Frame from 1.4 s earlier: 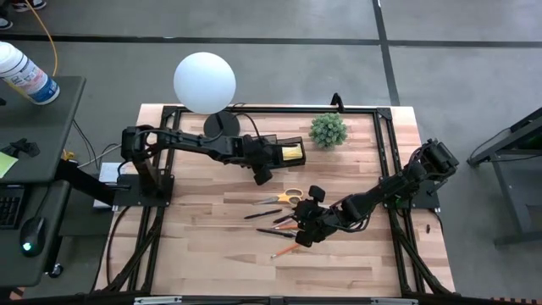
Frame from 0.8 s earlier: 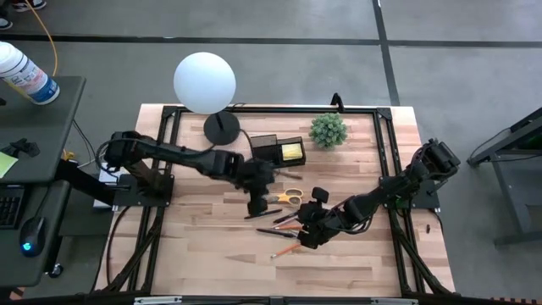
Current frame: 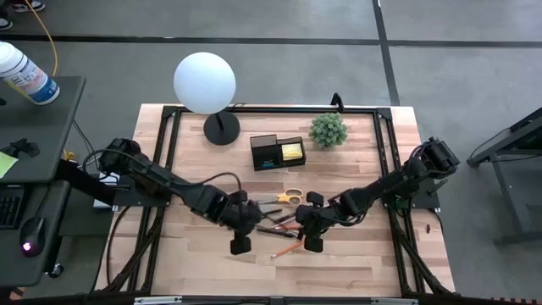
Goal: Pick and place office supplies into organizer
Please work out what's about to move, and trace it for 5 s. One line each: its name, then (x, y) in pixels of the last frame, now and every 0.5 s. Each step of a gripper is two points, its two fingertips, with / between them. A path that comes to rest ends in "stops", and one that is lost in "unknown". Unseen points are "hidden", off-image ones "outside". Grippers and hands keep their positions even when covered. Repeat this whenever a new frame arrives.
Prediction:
robot's left gripper: (252, 228)/(252, 229) (240, 229)/(240, 230) (237, 224)/(237, 224) (238, 222)/(238, 223) (239, 221)/(239, 222) (240, 222)/(240, 223) (240, 222)/(240, 223) (240, 222)/(240, 223) (235, 223)/(235, 224) (218, 227)/(218, 228) (218, 219)/(218, 220)
robot's right gripper: (297, 230)/(298, 223) (294, 233)/(295, 227) (291, 234)/(292, 227) (292, 232)/(293, 226) (293, 232)/(293, 230) (295, 234)/(295, 231) (296, 235)/(296, 232) (296, 234)/(296, 234) (285, 217)/(286, 217) (279, 176)/(279, 176) (268, 160)/(268, 160)

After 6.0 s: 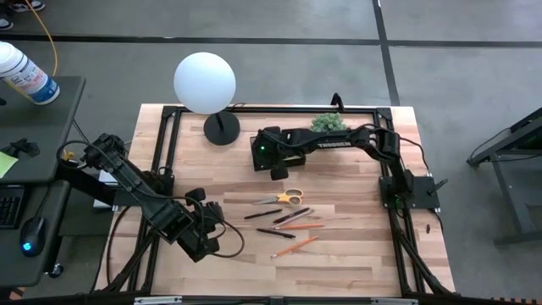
robot's right gripper: (267, 157)/(267, 155) (264, 162)/(264, 159) (270, 184)/(270, 183) (285, 212)/(285, 212) (300, 240)/(300, 239) (303, 244)/(302, 243) (319, 237)/(319, 236) (328, 239)/(327, 237) (317, 236)/(316, 233) stops

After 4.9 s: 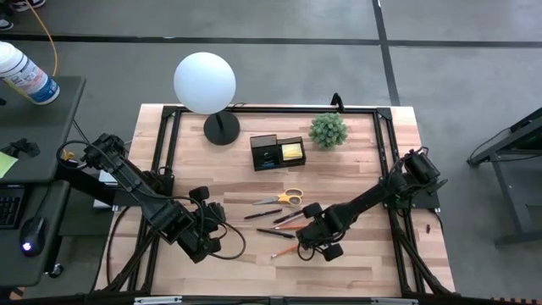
robot's left gripper: (223, 216)/(223, 217) (223, 216)/(223, 217) (223, 216)/(223, 217) (223, 216)/(223, 217) (223, 216)/(223, 217) (223, 216)/(223, 217) (222, 215)/(222, 215) (221, 214)/(221, 214) (221, 215)/(221, 216) (241, 241)/(242, 242) (259, 250)/(259, 250)
robot's right gripper: (317, 237)/(315, 235) (317, 238)/(316, 235) (317, 238)/(316, 235) (317, 238)/(316, 235) (318, 239)/(316, 236) (316, 237)/(316, 237) (317, 235)/(317, 235) (315, 234)/(315, 234) (297, 246)/(297, 246) (306, 244)/(306, 242) (328, 246)/(328, 245)

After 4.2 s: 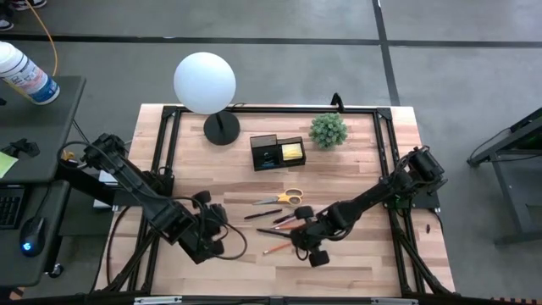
orange pencil: (301, 227) (301, 227) (301, 227) (301, 227) (301, 227) (301, 227) (301, 227) (301, 227) (301, 227) (297, 219) (295, 213)
robot's left gripper: (226, 222)/(227, 223) (244, 241)/(244, 242) (272, 259)/(273, 260) (257, 253)/(258, 254) (260, 257)/(261, 258) (260, 250)/(265, 259) (262, 250)/(267, 258) (265, 250)/(267, 254) (266, 250)/(268, 253) (266, 254)/(267, 255) (266, 257)/(267, 257)
robot's right gripper: (300, 243)/(299, 241) (319, 250)/(319, 248) (333, 242)/(333, 241) (338, 229)/(338, 229) (326, 224)/(327, 223) stops

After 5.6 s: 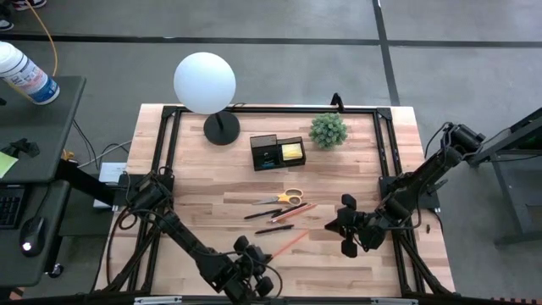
orange pencil with eraser: (288, 245) (287, 232) (287, 219) (285, 207) (281, 199) (285, 197) (289, 197) (297, 195) (301, 194) stops
robot's left gripper: (272, 257)/(273, 257) (273, 250)/(273, 250) (270, 233)/(270, 233) (268, 225)/(268, 225) (263, 220)/(263, 220) (266, 221)/(266, 221) (269, 220)/(270, 220) (276, 218)/(276, 218) (281, 218)/(281, 218) (280, 220)/(280, 220) (278, 218)/(282, 224)
robot's right gripper: (325, 229)/(325, 228) (324, 231)/(325, 224) (313, 209)/(314, 203) (307, 201)/(305, 195) (305, 189)/(303, 183) (308, 175)/(304, 169) (312, 177)/(307, 171) (309, 179)/(304, 172) (307, 179)/(307, 178) (307, 177)/(306, 176) (308, 175)/(307, 174)

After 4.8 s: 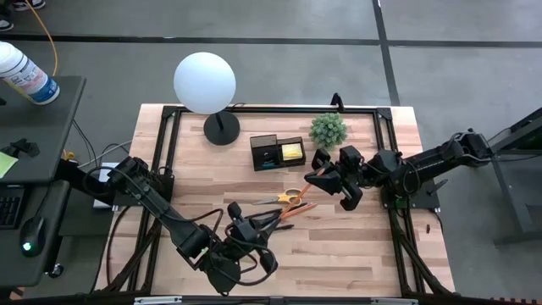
orange pencil with eraser: (302, 193) (298, 182) (285, 156) (278, 140) (277, 135) (277, 135) stops
robot's left gripper: (280, 219)/(281, 221) (274, 224)/(281, 236) (243, 222)/(251, 233) (235, 203)/(243, 214) (236, 194)/(244, 205) (241, 192)/(248, 203) (241, 192)/(248, 203) (241, 192)/(248, 203) (241, 193)/(249, 203) (245, 203)/(251, 214) (268, 224)/(272, 234)
robot's right gripper: (307, 176)/(307, 175) (305, 166)/(305, 165) (296, 138)/(296, 137) (261, 115)/(261, 114) (267, 111)/(267, 110) (266, 115)/(266, 114) (267, 121)/(268, 118) (267, 125)/(269, 120) (273, 118)/(275, 113) (303, 165)/(302, 158) (319, 206)/(319, 200)

